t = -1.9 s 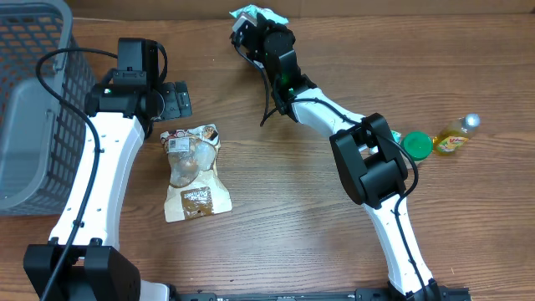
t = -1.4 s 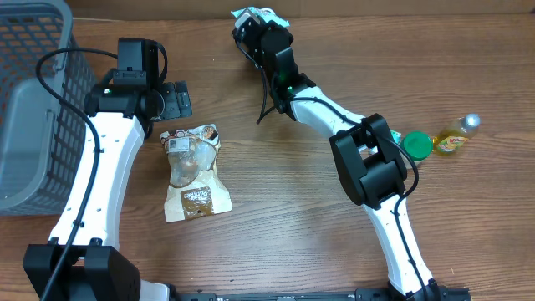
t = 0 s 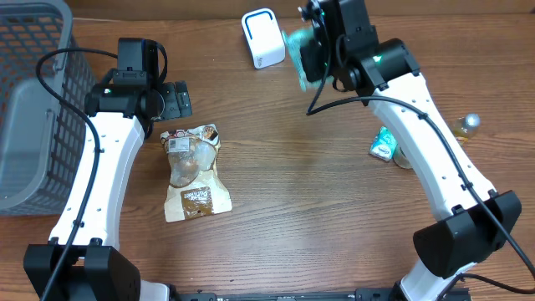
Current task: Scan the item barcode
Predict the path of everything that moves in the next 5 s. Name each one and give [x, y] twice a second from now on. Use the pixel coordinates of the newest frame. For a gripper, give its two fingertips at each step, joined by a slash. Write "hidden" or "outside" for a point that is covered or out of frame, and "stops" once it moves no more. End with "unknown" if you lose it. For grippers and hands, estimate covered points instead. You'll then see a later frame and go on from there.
teal wipes packet: [308, 59] [321, 126] [342, 151] [350, 161] [350, 161] [355, 160] stops
beige and brown snack pouch: [195, 174] [195, 174] [195, 174] [195, 174] [195, 174] [195, 174] [195, 174] [195, 174] [195, 174] [200, 184] [203, 192]
robot's left gripper: [136, 110]/[180, 101] [136, 110]/[180, 101] [136, 110]/[180, 101] [136, 110]/[180, 101] [136, 110]/[180, 101] [136, 110]/[180, 101] [136, 112]/[180, 104] [161, 153]/[162, 153] [179, 174]/[179, 174] [202, 180]/[202, 180] [200, 153]/[200, 153]
robot's right gripper: [313, 60]/[313, 60] [325, 119]/[325, 119] [338, 151]/[341, 151] [354, 140]/[362, 140] [318, 146]/[324, 146] [325, 156]/[339, 156] [258, 139]/[283, 136] [256, 139]/[280, 136] [259, 137]/[285, 133] [261, 135]/[289, 131] [262, 135]/[290, 131]

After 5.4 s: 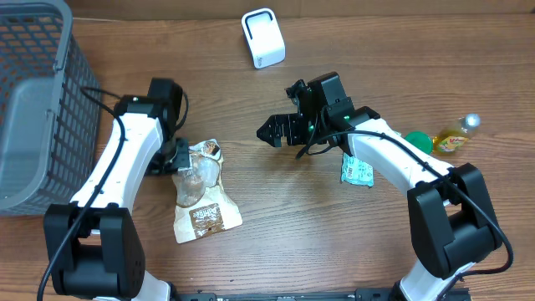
beige and brown snack pouch: [203, 192] [205, 192] [209, 191] [227, 188] [247, 186] [247, 186] [247, 186] [248, 185] [243, 182] [235, 186] [232, 193]
robot's left gripper: [166, 173]/[168, 172] [163, 194]/[163, 194] [180, 193]/[180, 193] [200, 185]/[200, 185] [220, 182]/[221, 181] [207, 146]/[208, 146] [221, 131]/[224, 131] [224, 147]/[225, 147] [232, 131]/[232, 131] [233, 159]/[234, 158] [221, 147]/[222, 147]
robot's right gripper: [262, 135]/[290, 131] [262, 134]/[290, 131] [262, 135]/[290, 131] [262, 134]/[289, 130] [265, 140]/[289, 138] [262, 189]/[267, 188] [249, 211]/[252, 210] [255, 205]/[259, 205] [258, 210]/[262, 211] [270, 174]/[274, 175] [263, 166]/[280, 169]

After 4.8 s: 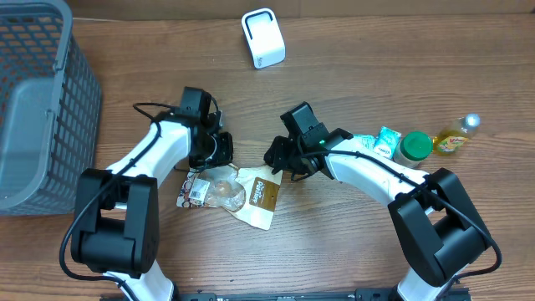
beige and brown snack pouch: [232, 193] [233, 192] [233, 191] [233, 190] [230, 188] [228, 186] [227, 186] [229, 168] [242, 135] [259, 98] [277, 38]
robot's left gripper: [229, 160]/[229, 160] [203, 149]/[204, 148] [194, 180]/[197, 179] [194, 184]/[196, 184] [193, 184]/[196, 184] [193, 184]/[195, 184] [191, 184]/[197, 183] [175, 107]/[186, 105] [108, 98]/[144, 86] [101, 101]/[146, 86] [101, 101]/[146, 86]
robot's right gripper: [267, 159]/[280, 162] [260, 175]/[284, 179] [253, 186]/[282, 191] [249, 189]/[278, 194] [235, 187]/[257, 193] [234, 188]/[247, 191] [236, 190]/[244, 192] [235, 179]/[243, 179] [272, 141]/[276, 139] [276, 146]/[280, 142] [303, 53]/[313, 45]

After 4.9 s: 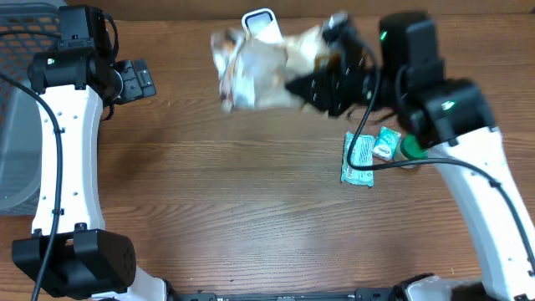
beige and brown snack pouch: [272, 69] hidden hidden [287, 12] [273, 21] [263, 32] [267, 56] [272, 80] [274, 106] [274, 134] [274, 162]
robot's right gripper: [294, 82]/[303, 76] outside outside [281, 15]/[288, 6] [270, 31]/[275, 22] [260, 42]/[265, 33] [258, 38]/[264, 29] [287, 46]/[297, 39] [284, 127]/[293, 122] [290, 170]/[311, 161] [295, 131]/[330, 119]

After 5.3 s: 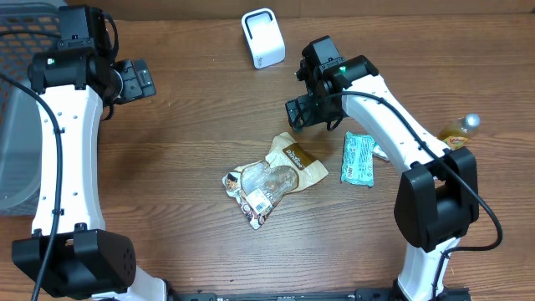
robot's right gripper: [294, 124]/[329, 113] [294, 124]/[329, 113] [294, 124]/[329, 113] [294, 124]/[329, 113] [294, 124]/[329, 113] [294, 124]/[329, 113] [294, 124]/[329, 113] [294, 124]/[329, 113] [333, 81]/[379, 70] [396, 109]/[458, 93] [423, 149]/[487, 139]

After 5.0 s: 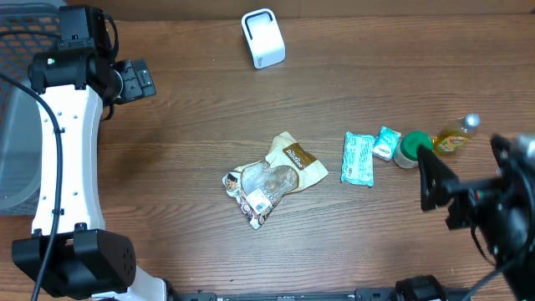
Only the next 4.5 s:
robot's left gripper: [101, 101]/[145, 86] [101, 101]/[145, 86] [101, 101]/[146, 86] [101, 101]/[146, 86] [101, 101]/[146, 86] [101, 101]/[146, 86] [102, 98]/[148, 83] [20, 135]/[90, 110] [35, 212]/[102, 187] [65, 195]/[116, 172]
robot's right gripper: [423, 149]/[487, 139] [401, 175]/[455, 167] [405, 167]/[462, 156] [380, 167]/[426, 159] [375, 172]/[419, 165] stops

